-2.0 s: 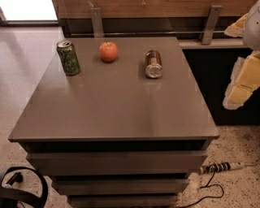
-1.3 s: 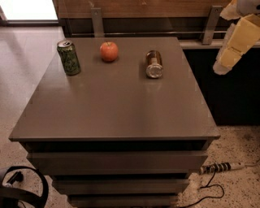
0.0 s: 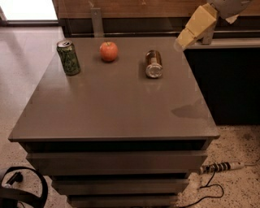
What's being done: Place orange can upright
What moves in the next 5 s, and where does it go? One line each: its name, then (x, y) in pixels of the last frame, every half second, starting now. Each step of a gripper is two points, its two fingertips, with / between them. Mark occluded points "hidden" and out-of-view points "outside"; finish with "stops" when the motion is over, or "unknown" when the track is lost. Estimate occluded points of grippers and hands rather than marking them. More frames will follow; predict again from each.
robot gripper: (178, 48)/(229, 21) (174, 52)/(237, 35) (170, 49)/(237, 39) (163, 45)/(231, 38) (152, 43)/(218, 33) (144, 48)/(204, 39) (141, 50)/(196, 41) (138, 51)/(190, 42) (134, 54)/(184, 46) (131, 56)/(179, 50) (129, 58)/(177, 53)

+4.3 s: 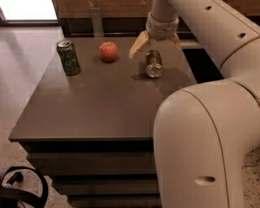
orange can: (154, 64) (154, 64) (154, 64) (153, 64) (153, 64) (153, 64) (152, 64) (155, 60) (165, 54) (171, 46) (175, 38)
robot gripper: (131, 56)/(180, 49) (130, 57)/(178, 52) (128, 59)/(175, 55) (134, 62)/(170, 58) (139, 65)/(165, 62) (142, 67)/(162, 64) (141, 67)/(161, 64) (144, 62)/(165, 59) (152, 54)/(175, 50) (158, 45)/(181, 41) (162, 37)/(184, 32)

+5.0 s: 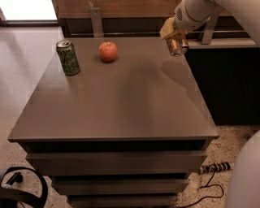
orange can: (175, 38) (176, 31) (177, 24) (176, 24) (175, 24) (172, 24) (170, 25) (170, 30) (169, 35) (168, 39) (167, 43)
robot gripper: (162, 37)/(184, 32) (163, 31)/(181, 25) (164, 25)/(179, 17) (163, 25)/(176, 16) (162, 26)/(173, 15) (160, 26)/(171, 15) (159, 28)/(169, 17) (159, 33)/(168, 22) (159, 38)/(168, 26) (158, 42)/(166, 30) (158, 45)/(165, 34)

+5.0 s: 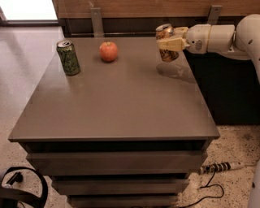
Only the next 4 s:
orange can: (167, 43) (165, 45) (163, 46) (160, 47) (156, 50) (155, 51) stops
robot gripper: (158, 45)/(165, 34) (156, 46)/(164, 36) (154, 47)/(162, 37) (151, 48)/(159, 38) (148, 50)/(156, 41) (148, 52)/(155, 42) stops

